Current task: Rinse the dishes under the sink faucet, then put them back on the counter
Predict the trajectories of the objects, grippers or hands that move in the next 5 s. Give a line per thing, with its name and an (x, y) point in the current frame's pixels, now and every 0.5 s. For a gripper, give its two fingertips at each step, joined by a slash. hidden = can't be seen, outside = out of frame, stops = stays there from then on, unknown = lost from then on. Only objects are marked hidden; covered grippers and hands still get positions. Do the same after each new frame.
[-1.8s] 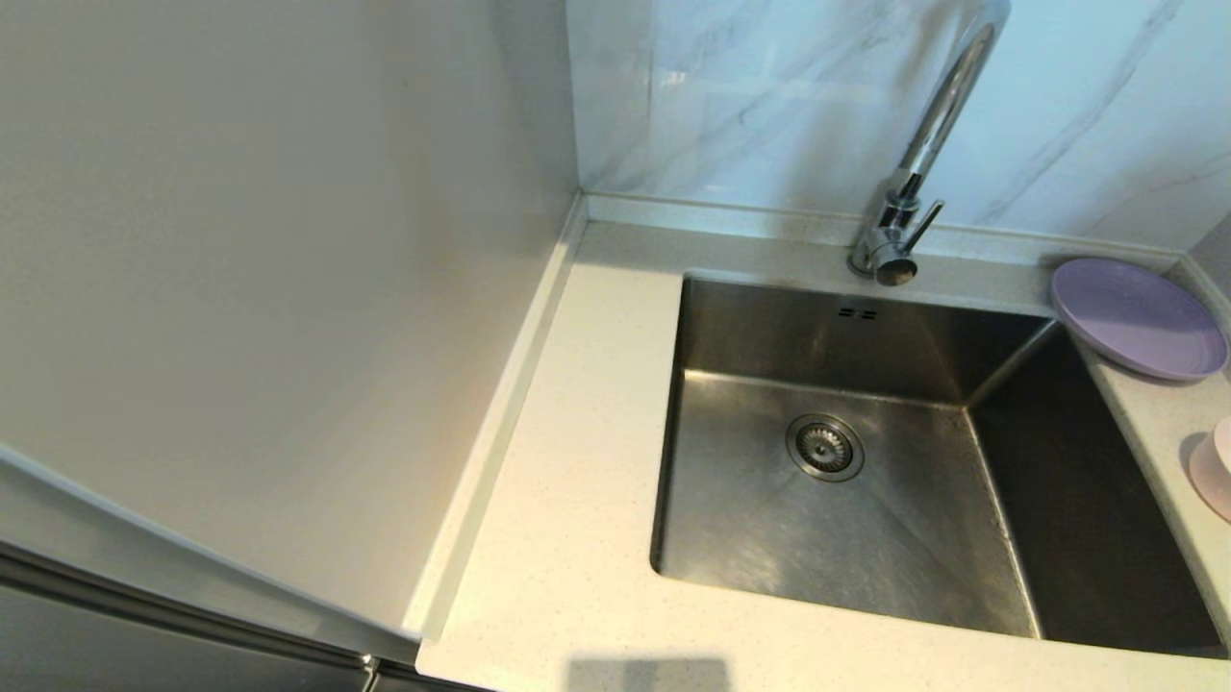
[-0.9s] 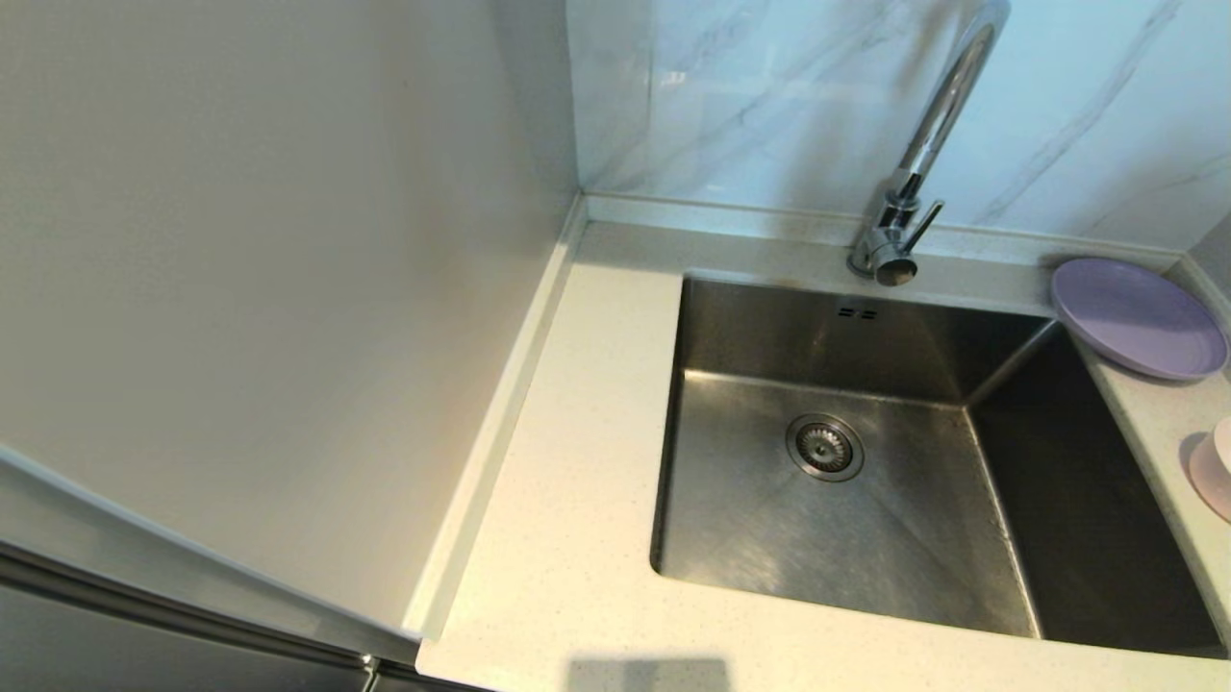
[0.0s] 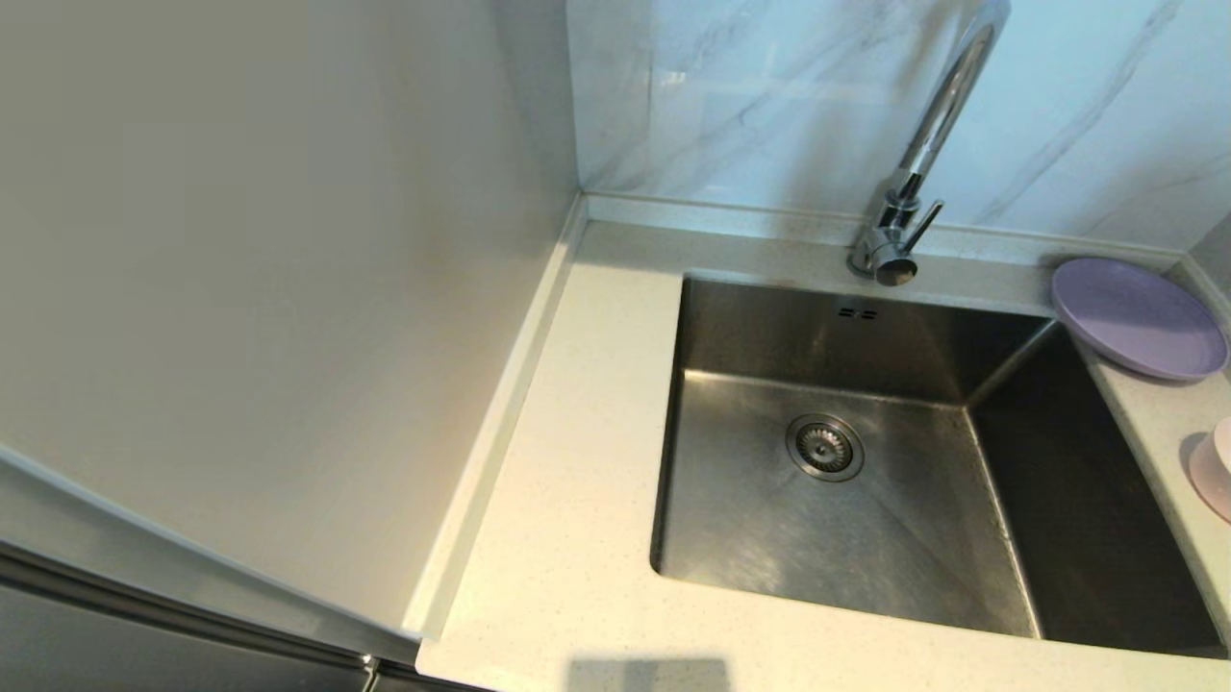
robot's right gripper: outside outside outside outside outside outside (1203, 188)/(1202, 191) (1169, 128)/(1168, 131) (1094, 158)/(1094, 160) (1049, 174)/(1050, 175) (994, 170)/(995, 171)

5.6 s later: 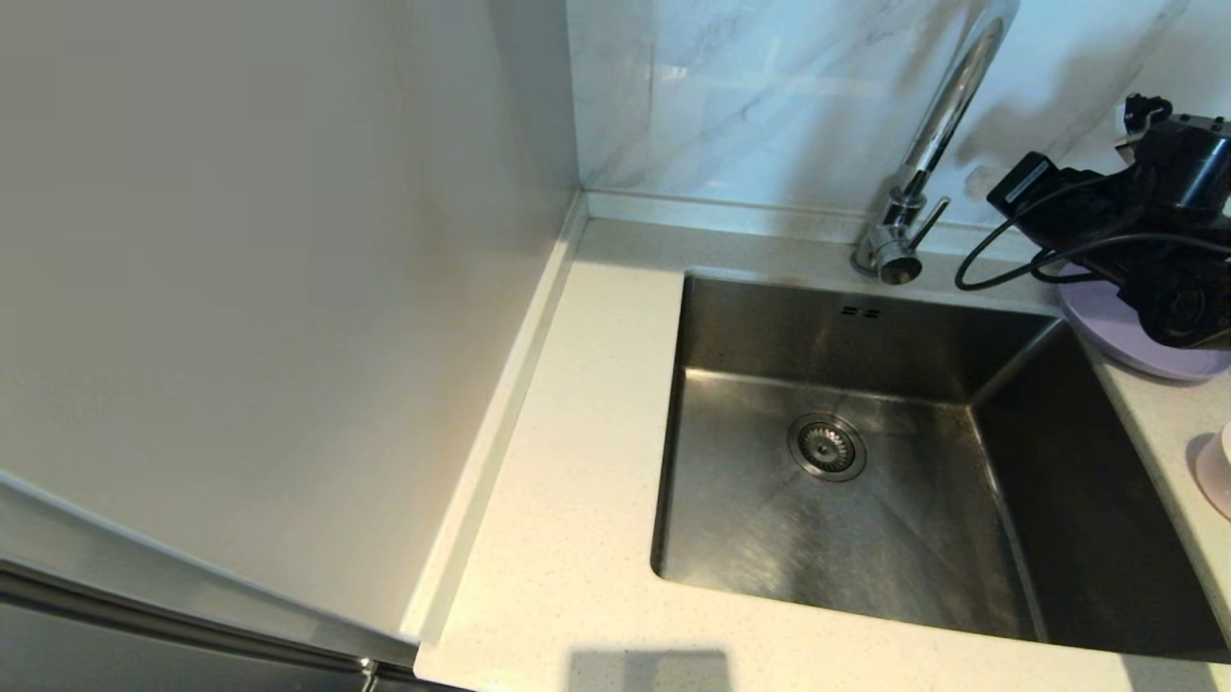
robot's right gripper: (978, 182)/(979, 183) (948, 177)/(949, 178) (941, 177)/(942, 178) (937, 194)/(939, 195) (936, 202)/(937, 203) (937, 208)/(938, 209) (938, 216)/(939, 217) (949, 190)/(950, 191) (1013, 156)/(1014, 157) (1128, 148)/(1130, 149) (1228, 118)/(1229, 120)

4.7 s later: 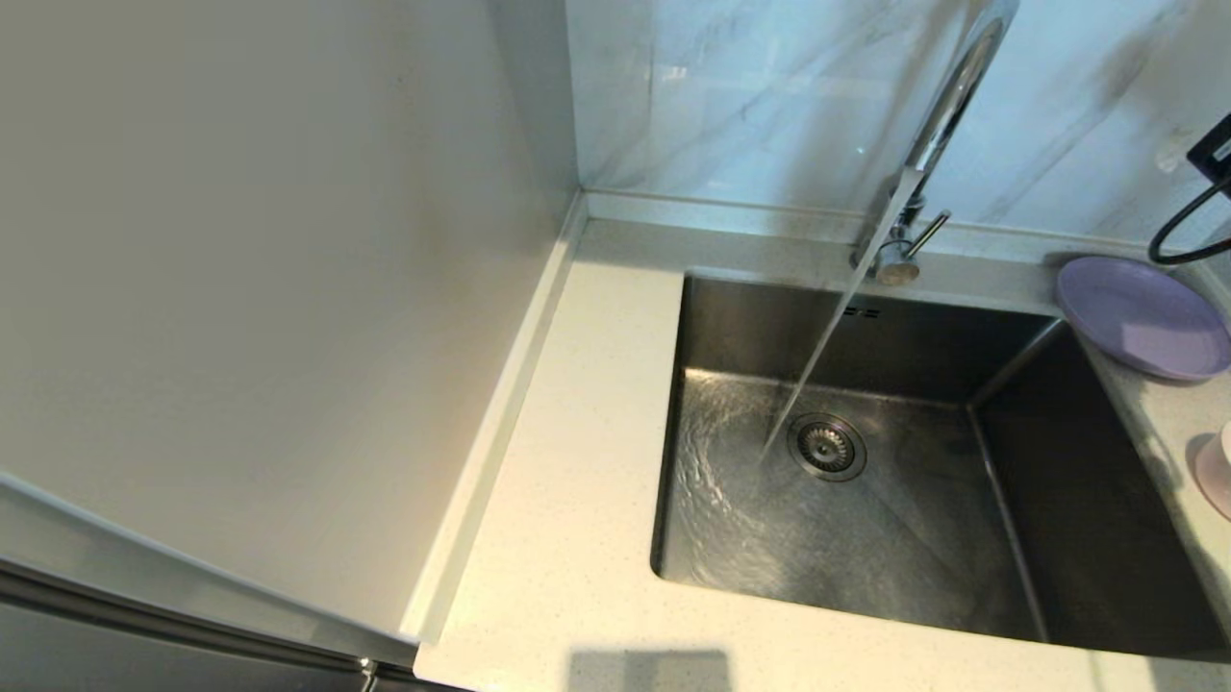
robot's right gripper: (1171, 145)/(1173, 147) outside outside outside outside outside (1181, 72)/(1184, 73) (1175, 198)/(1177, 200) outside outside outside

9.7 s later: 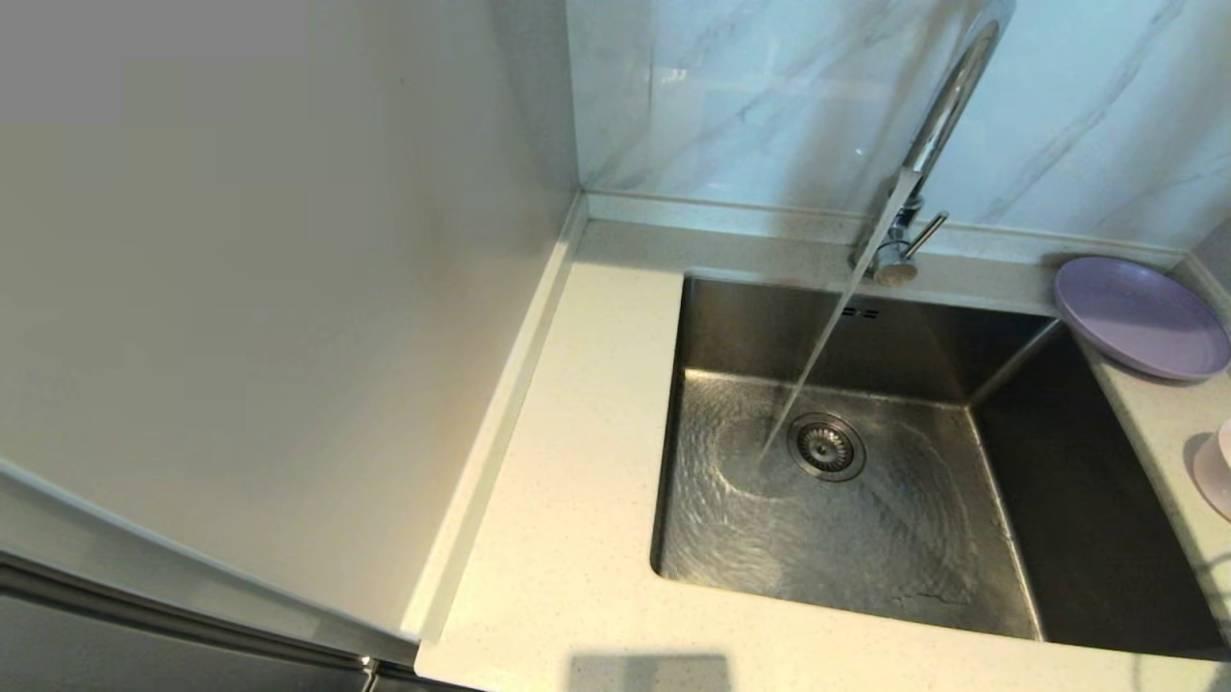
light grey bowl: hidden hidden hidden hidden hidden hidden (1193, 311) (1104, 305) (1016, 298) (961, 330) (919, 331)
robot's right gripper: outside outside outside outside outside outside outside (1174, 364)/(1177, 364) (1075, 328)/(1078, 329) (1026, 359)/(1029, 360) (987, 354)/(991, 355)

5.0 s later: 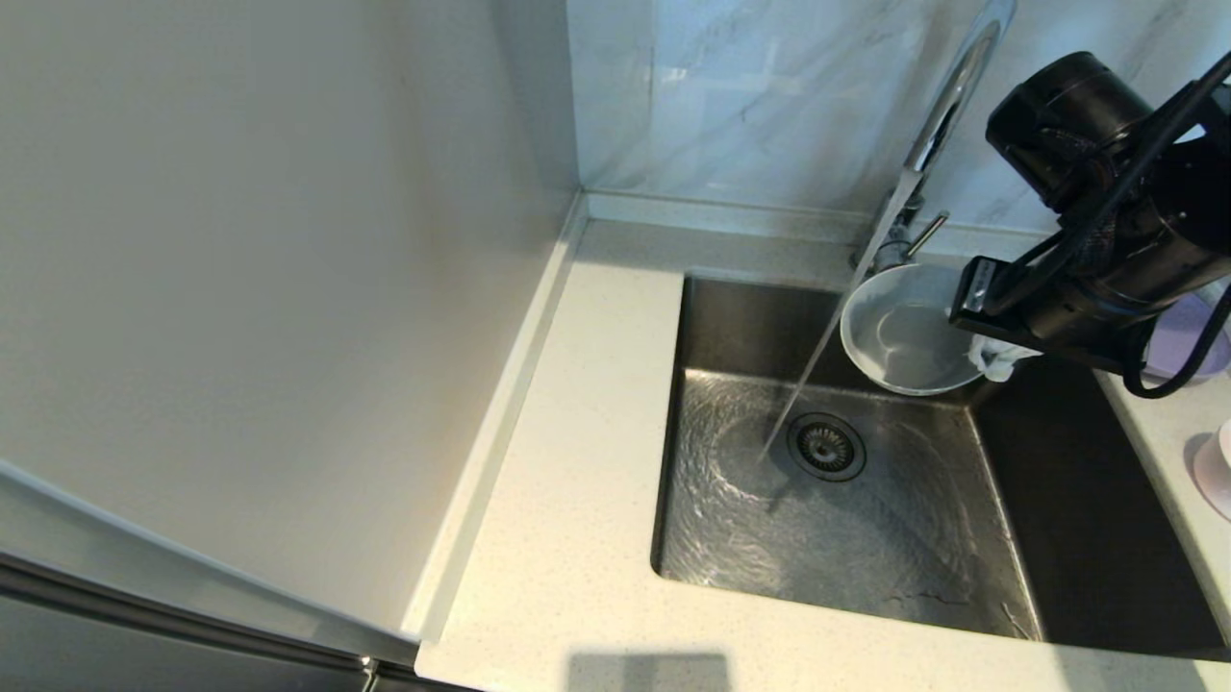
light grey bowl: (919, 331) (904, 329) (889, 329) (883, 330) (898, 327) (977, 310) (1092, 205) (1203, 49) (1215, 55) (1161, 194) (1073, 260)
robot's right gripper: (987, 354)/(991, 355) (964, 356)/(966, 357) (954, 354)/(957, 355) (943, 355)/(946, 356) (956, 349)/(959, 350) (1036, 344)/(1039, 345) (1182, 237)/(1186, 238) outside outside outside (1137, 270)/(1141, 269)

